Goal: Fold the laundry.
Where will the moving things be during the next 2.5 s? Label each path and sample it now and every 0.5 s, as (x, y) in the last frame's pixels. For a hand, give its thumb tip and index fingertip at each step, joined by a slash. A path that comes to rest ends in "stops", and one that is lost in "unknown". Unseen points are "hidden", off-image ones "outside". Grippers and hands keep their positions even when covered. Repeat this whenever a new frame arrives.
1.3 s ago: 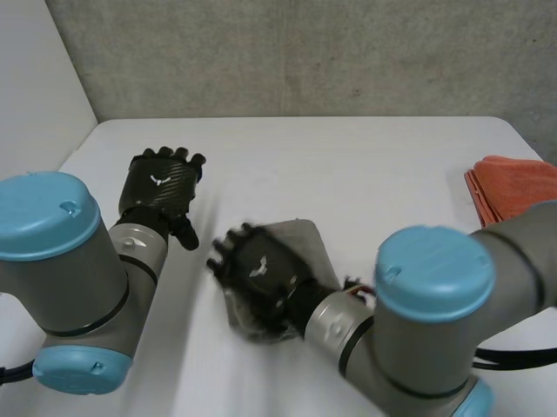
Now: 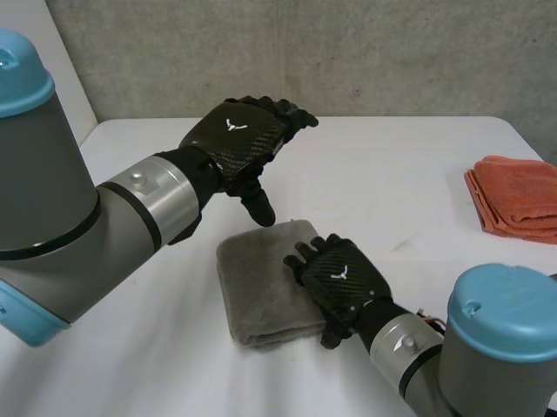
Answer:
gray towel: (275, 283) (275, 277) (274, 270) (274, 262) (399, 222) (483, 100)
left robot hand: (269, 223)/(316, 123) (268, 230)/(313, 133) (266, 237)/(311, 142) (264, 243)/(309, 151) (255, 247)/(296, 155) (249, 247)/(289, 155)
right robot hand: (326, 345)/(286, 261) (311, 325)/(277, 261) (295, 305)/(267, 261) (284, 290)/(260, 259) (413, 236)/(401, 211) (492, 94)/(480, 71)

